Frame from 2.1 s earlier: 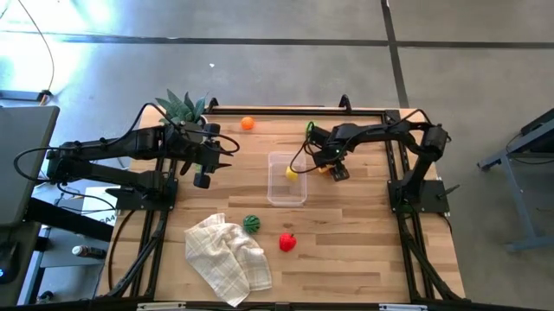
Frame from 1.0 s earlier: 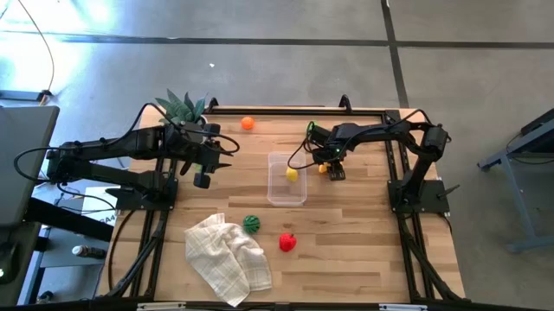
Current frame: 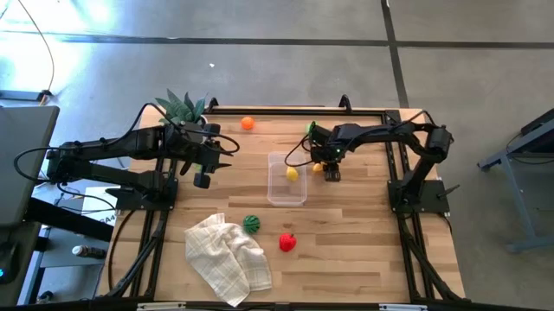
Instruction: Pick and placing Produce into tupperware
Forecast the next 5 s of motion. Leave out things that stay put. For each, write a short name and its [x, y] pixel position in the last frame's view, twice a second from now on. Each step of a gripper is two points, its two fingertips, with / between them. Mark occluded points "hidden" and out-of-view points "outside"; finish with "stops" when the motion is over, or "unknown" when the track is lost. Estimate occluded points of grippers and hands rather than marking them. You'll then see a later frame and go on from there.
yellow toy banana: [325, 167] [325, 150] [306, 153] [293, 170] [289, 185] [289, 188] stops
robot's right gripper: [324, 170]/[324, 163] [322, 156]/[323, 149] [297, 145]/[297, 138] [288, 179]/[288, 172] [286, 191]/[285, 185] [289, 192]/[289, 185] [290, 195]/[288, 187] [290, 195]/[288, 187] [290, 195]/[288, 187] [289, 196]/[287, 186] [288, 192]/[286, 181]

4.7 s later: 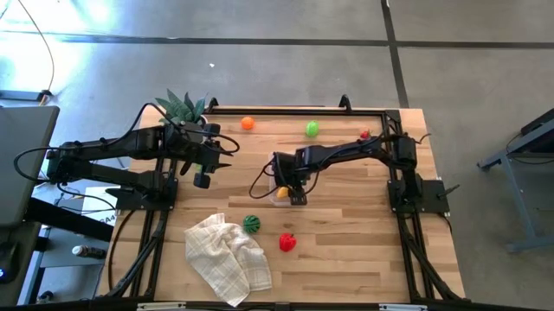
robot's right gripper: [289, 196]/[287, 185] [288, 188]/[287, 177] [293, 168]/[294, 156] [312, 149]/[315, 137] [337, 140]/[341, 130] [360, 146]/[366, 138] [355, 135]/[364, 132] [350, 129]/[360, 130] [354, 127]/[364, 131] [361, 131]/[371, 134] [359, 136]/[369, 138]

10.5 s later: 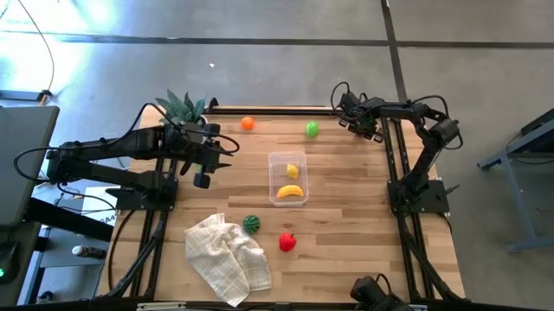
small red strawberry: hidden hidden hidden hidden [321, 108] [301, 133] [291, 157] hidden hidden hidden hidden
robot's right gripper: [356, 133]/[362, 136] [350, 132]/[357, 134] [340, 127]/[347, 128] [327, 111]/[332, 109] [319, 110]/[322, 106] [296, 137]/[298, 130] [289, 172]/[289, 165] [286, 185]/[285, 178] [286, 184]/[285, 177] [287, 182]/[285, 173] [281, 177]/[279, 168]

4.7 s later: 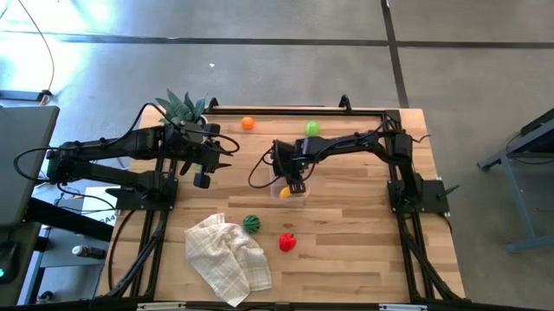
robot's right gripper: [287, 181]/[285, 173] [282, 173]/[280, 164] [290, 154]/[291, 146] [306, 118]/[313, 113] [315, 111]/[323, 109] [309, 123]/[319, 122] [307, 123]/[320, 123] [305, 132]/[317, 132] stops

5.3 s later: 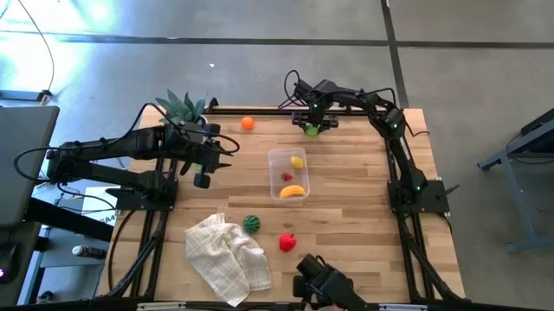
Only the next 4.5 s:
light green toy fruit: [312, 129] [312, 129] [313, 129] [309, 120] [305, 111] [297, 126] [285, 149] [285, 162] stops
robot's right gripper: [306, 130]/[318, 131] [306, 130]/[318, 131] [307, 130]/[317, 131] [305, 125]/[315, 125] [298, 110]/[308, 107] [290, 132]/[296, 123] [289, 162]/[291, 152] [286, 175]/[288, 165] [281, 170]/[284, 160] [282, 174]/[284, 165]

